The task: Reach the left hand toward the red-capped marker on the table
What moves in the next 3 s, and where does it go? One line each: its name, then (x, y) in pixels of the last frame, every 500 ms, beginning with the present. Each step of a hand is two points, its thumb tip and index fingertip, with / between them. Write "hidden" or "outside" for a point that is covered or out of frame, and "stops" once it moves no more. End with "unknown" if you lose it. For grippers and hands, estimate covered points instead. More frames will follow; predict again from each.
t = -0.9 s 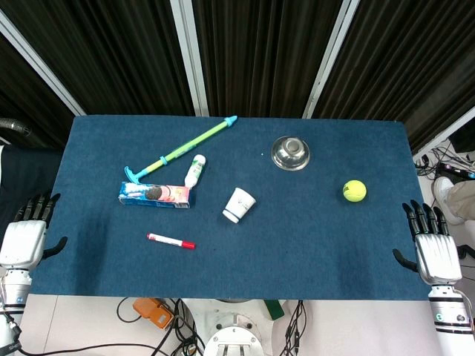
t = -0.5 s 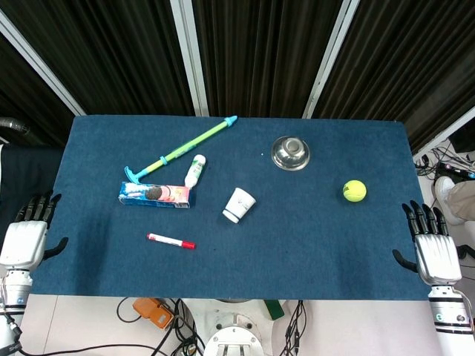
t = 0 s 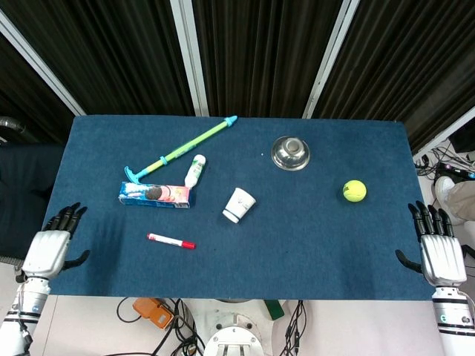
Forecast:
red-capped white marker: (171, 241) (171, 241) (171, 241) (171, 241) (171, 241) (169, 237) (173, 229)
left robot hand: (88, 251)/(85, 208) (145, 263)/(157, 221) (152, 256)/(161, 226) (159, 251)/(167, 231) (163, 247)/(169, 235) (163, 240)/(165, 232) (165, 231)/(168, 223)

